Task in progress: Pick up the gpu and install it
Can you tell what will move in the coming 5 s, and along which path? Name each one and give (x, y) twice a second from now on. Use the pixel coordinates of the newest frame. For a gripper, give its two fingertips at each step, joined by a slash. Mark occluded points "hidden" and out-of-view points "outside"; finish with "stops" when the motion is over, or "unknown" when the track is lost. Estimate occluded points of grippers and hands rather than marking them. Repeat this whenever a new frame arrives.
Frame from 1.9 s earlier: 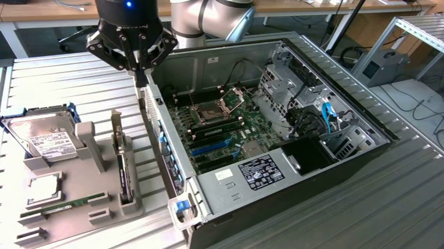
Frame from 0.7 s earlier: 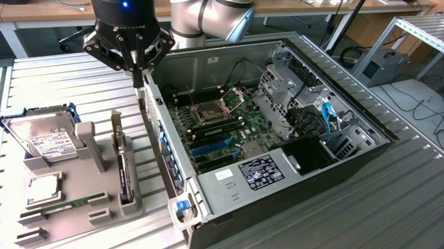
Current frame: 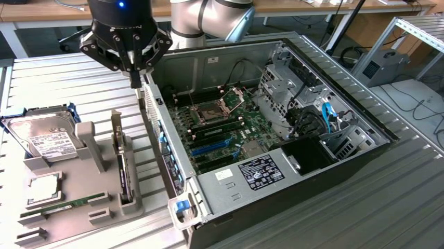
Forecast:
black two-finger gripper: (133, 88)/(139, 87) (133, 88)/(138, 87) (132, 88)/(137, 88) (131, 89)/(136, 88) (129, 89)/(135, 88) (128, 89)/(133, 88) (127, 89)/(132, 88) (125, 89)/(131, 89) (123, 90)/(130, 89) stops

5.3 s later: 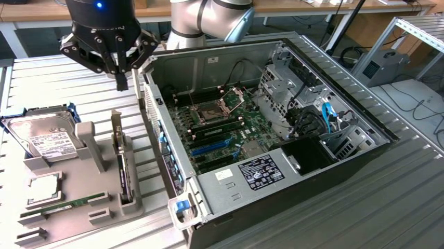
black two-finger gripper: (119, 91)/(126, 90) (118, 91)/(124, 90) (117, 91)/(123, 90) (115, 91)/(120, 91) (112, 91)/(119, 91) (115, 101)/(121, 100) (117, 111)/(123, 110) (119, 119)/(125, 119) (120, 121)/(126, 120) (120, 123)/(126, 122) (121, 125)/(127, 124)

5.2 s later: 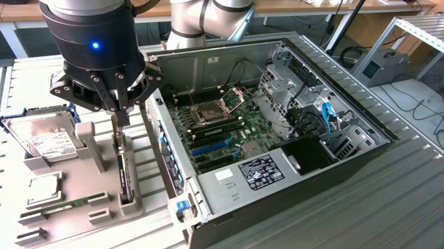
black two-finger gripper: (121, 125)/(127, 125) (121, 127)/(127, 126) (122, 129)/(128, 128) (122, 130)/(128, 129) (122, 130)/(128, 130) (122, 131)/(128, 130) (120, 131)/(130, 130) (116, 132)/(134, 129) (112, 133)/(137, 128) stops

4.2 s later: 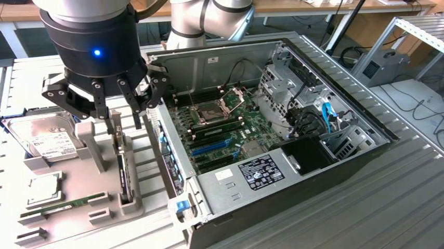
black two-finger gripper: (111, 133)/(138, 128) (111, 134)/(138, 129) (111, 135)/(139, 130) (112, 136)/(139, 131) (112, 137)/(139, 132) (112, 138)/(139, 133) (112, 139)/(139, 133) stops

